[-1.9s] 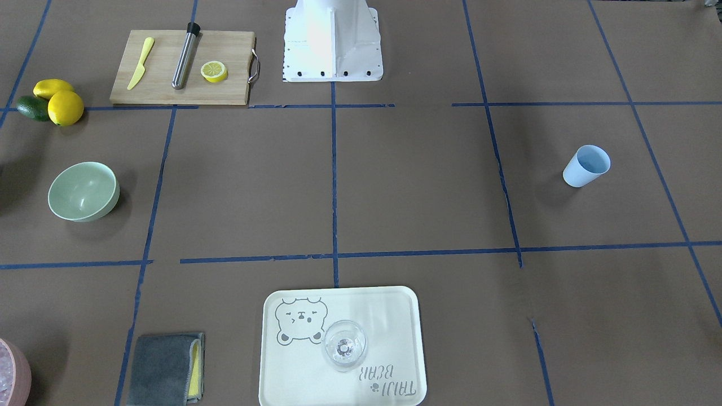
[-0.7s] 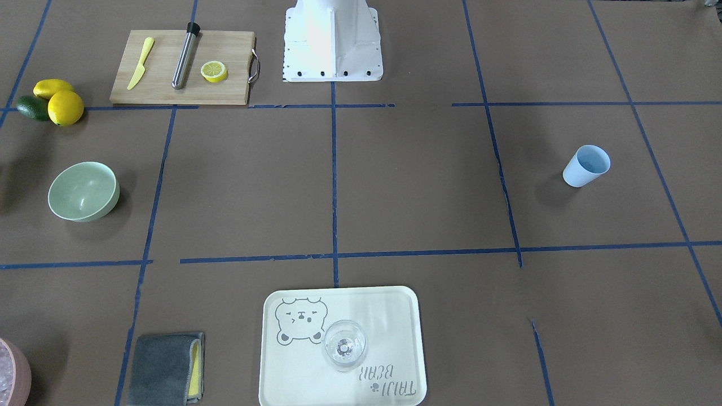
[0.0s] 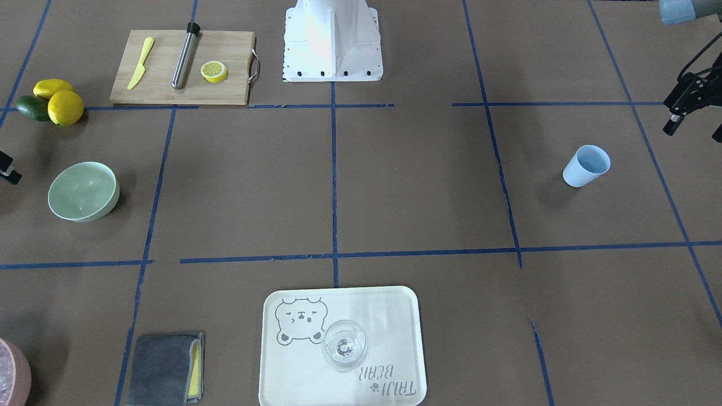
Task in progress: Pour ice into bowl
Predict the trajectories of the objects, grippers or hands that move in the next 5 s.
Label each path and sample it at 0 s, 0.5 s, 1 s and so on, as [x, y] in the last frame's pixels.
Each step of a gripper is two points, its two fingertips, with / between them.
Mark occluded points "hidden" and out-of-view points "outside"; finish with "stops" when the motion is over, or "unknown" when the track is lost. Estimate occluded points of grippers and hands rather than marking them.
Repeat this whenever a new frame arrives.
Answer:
light green bowl: [83, 192] [83, 192] [83, 192] [84, 187] [98, 182] [127, 178] [168, 173] [285, 164] [339, 163] [390, 163] [411, 164]
robot's left gripper: [718, 140]/[671, 133] [683, 124]/[641, 117] [667, 116]/[626, 108] [650, 121]/[611, 114] [638, 124]/[600, 118] [625, 129]/[586, 124] [610, 124]/[574, 121] [625, 130]/[590, 128] [606, 144]/[573, 143] [603, 155]/[570, 155] [604, 162]/[570, 163]
robot's right gripper: [15, 181]/outside [60, 187]/[22, 185] [77, 189]/[38, 187] [77, 191]/[55, 191] [82, 185]/[77, 185] [89, 175]/[87, 175] [155, 178]/[152, 179] [266, 164]/[264, 164] [339, 148]/[336, 148] [377, 157]/[375, 157] [389, 162]/[387, 162]

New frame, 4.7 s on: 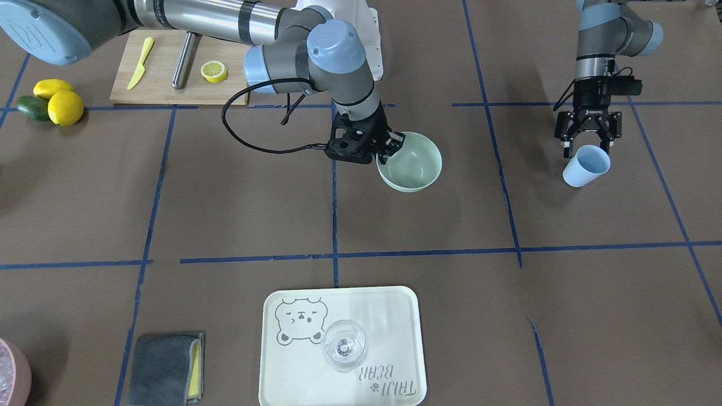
light blue cup: [587, 166] [587, 166] [587, 166] [587, 166] [587, 166] [587, 166] [588, 166] [583, 167] [558, 170] [533, 173] [513, 169]
robot's left gripper: [603, 158]/[569, 159] [603, 164]/[569, 165] [601, 166]/[567, 167] [601, 168]/[566, 169] [602, 168]/[567, 169] [600, 171]/[570, 172] [606, 175]/[579, 176] [601, 168]/[572, 167] [567, 172]/[534, 169] [551, 175]/[518, 172] [527, 177]/[494, 177]
robot's right gripper: [383, 160]/[381, 160] [390, 163]/[388, 163] [389, 165]/[386, 164] [390, 166]/[387, 165] [403, 166]/[386, 164] [418, 164]/[382, 159] [413, 165]/[375, 160] [377, 164]/[338, 157] [353, 163]/[316, 156] [318, 158]/[282, 152] [302, 154]/[267, 148]

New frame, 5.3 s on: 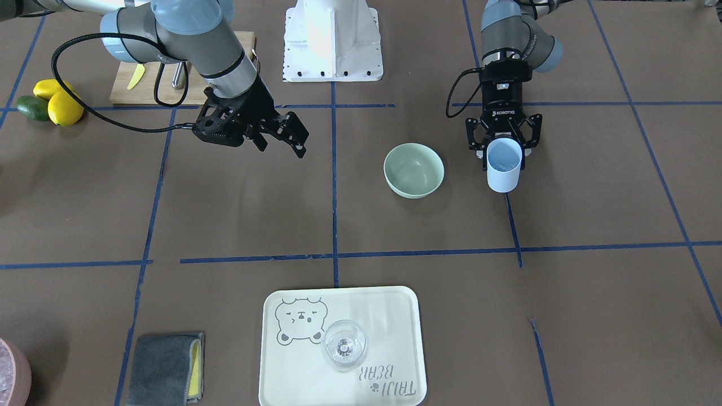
light blue cup: [504, 165] [501, 159] [499, 154] [488, 151] [476, 150] [478, 148] [480, 147] [481, 145] [481, 144] [474, 140] [470, 138]
robot's left gripper: [521, 168]/[487, 169] [508, 159]/[476, 165] [511, 152]/[485, 164] [495, 145]/[476, 159] [480, 144]/[469, 159] [479, 142]/[475, 157] [479, 140]/[478, 156] [478, 140]/[478, 156] [478, 139]/[478, 155] [477, 128]/[475, 145] [463, 132]/[460, 144]

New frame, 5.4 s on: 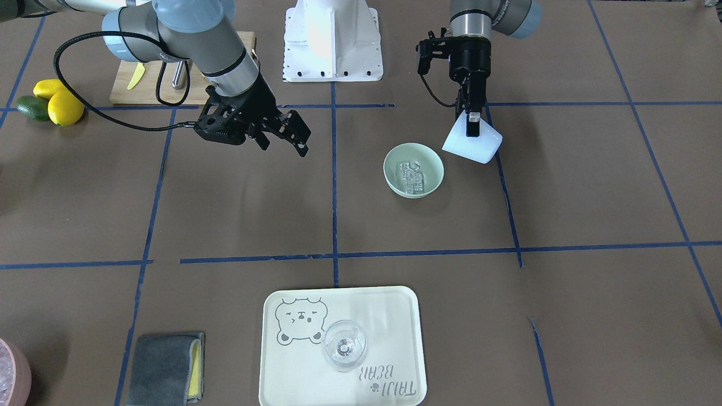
light green bowl: [414, 170] [414, 170] [414, 170] [414, 170] [414, 170] [414, 170] [416, 169] [418, 168] [416, 167] [373, 164] [330, 161]
light blue cup: [473, 139] [510, 143] [548, 146] [576, 151] [586, 155] [596, 160] [596, 164] [597, 167] stops
clear ice cubes: [411, 177] [411, 177] [411, 177] [411, 177] [411, 177] [411, 177] [413, 176] [415, 175] [413, 173] [373, 170] [334, 167]
robot's left gripper: [474, 135]/[467, 144] [521, 147]/[504, 153] [568, 156]/[538, 156] [597, 159]/[561, 158] [611, 167]/[576, 165] [612, 168]/[577, 166] [612, 168]/[577, 167] [612, 174]/[579, 172] [613, 178]/[582, 177] [606, 179]/[579, 178] [606, 178]/[580, 179]
robot's right gripper: [304, 153]/[268, 147] [326, 144]/[290, 140] [366, 138]/[329, 137] [405, 138]/[368, 137] [431, 148]/[395, 147] [417, 159]/[379, 156] [404, 171]/[367, 167] [394, 173]/[377, 171] [392, 167]/[391, 167] [382, 158]/[380, 158] [307, 157]/[305, 157]

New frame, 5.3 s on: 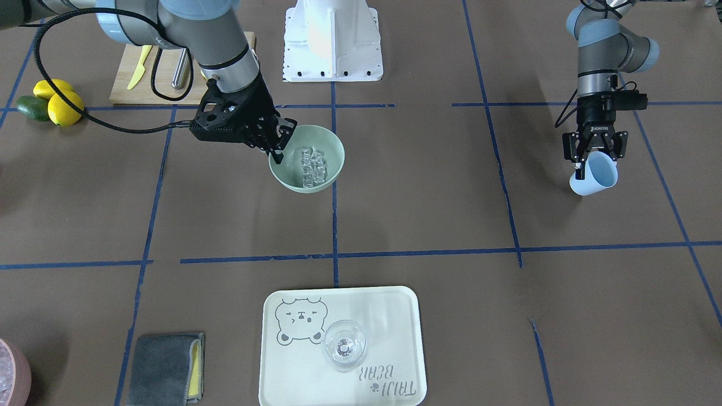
light green bowl: [307, 159] [296, 162] [285, 166] [257, 165] [220, 162] [184, 159] [146, 164] [108, 173] [70, 182] [62, 184] [62, 184]
clear ice cubes: [312, 166] [302, 170] [292, 174] [265, 173] [230, 170] [195, 166] [159, 169] [122, 176] [86, 183] [79, 184] [79, 184]
robot's left gripper: [607, 179]/[581, 180] [608, 179]/[583, 180] [614, 176]/[580, 177] [616, 174]/[580, 176] [623, 160]/[583, 160] [632, 155]/[588, 153] [648, 158]/[601, 153] [673, 161]/[622, 154] [699, 165]/[646, 157] outside/[683, 168] outside/[708, 169]
robot's right gripper: [281, 160]/[279, 160] [257, 167]/[255, 167] [254, 168]/[252, 168] [248, 169]/[246, 168] [216, 169]/[214, 169] [166, 160]/[164, 160] [98, 162]/[96, 162] [47, 177]/[45, 177] [47, 181]/[31, 180] [24, 176]/outside outside

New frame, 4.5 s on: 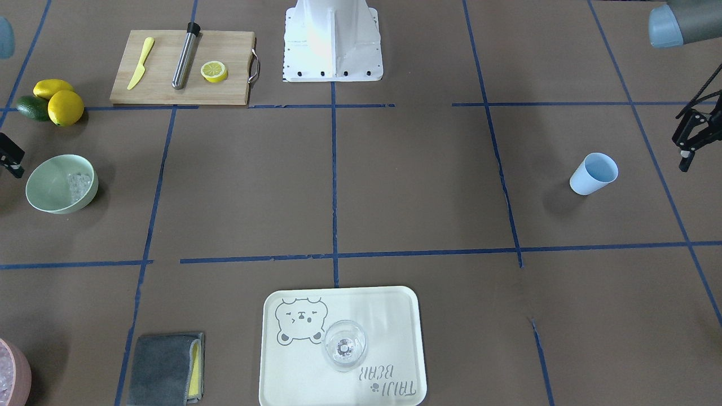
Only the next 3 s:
robot's left gripper: outside/[687, 169] outside/[710, 167] outside outside stops
robot's right gripper: [19, 175]/outside outside outside outside outside stops

